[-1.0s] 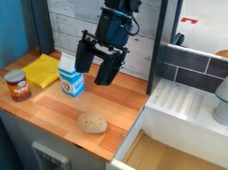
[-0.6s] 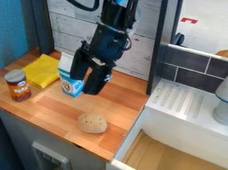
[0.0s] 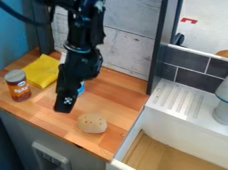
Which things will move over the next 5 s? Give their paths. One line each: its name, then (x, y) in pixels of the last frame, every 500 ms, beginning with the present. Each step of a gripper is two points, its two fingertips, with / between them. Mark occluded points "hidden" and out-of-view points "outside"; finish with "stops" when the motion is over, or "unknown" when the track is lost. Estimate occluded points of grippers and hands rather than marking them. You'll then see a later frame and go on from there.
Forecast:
beige toy potato: (92, 123) (92, 123) (92, 123) (91, 116) (90, 104) (92, 94) (109, 95) (123, 96) (129, 93) stops
black robot gripper: (61, 93)/(62, 111) (77, 104)/(77, 122) (82, 111)/(82, 128) (76, 111)/(77, 124) (70, 106)/(74, 114) (70, 102)/(76, 107) (91, 103)/(100, 107) (108, 105)/(117, 107) (111, 102)/(124, 106) (102, 97)/(123, 102) (78, 74)/(102, 79)

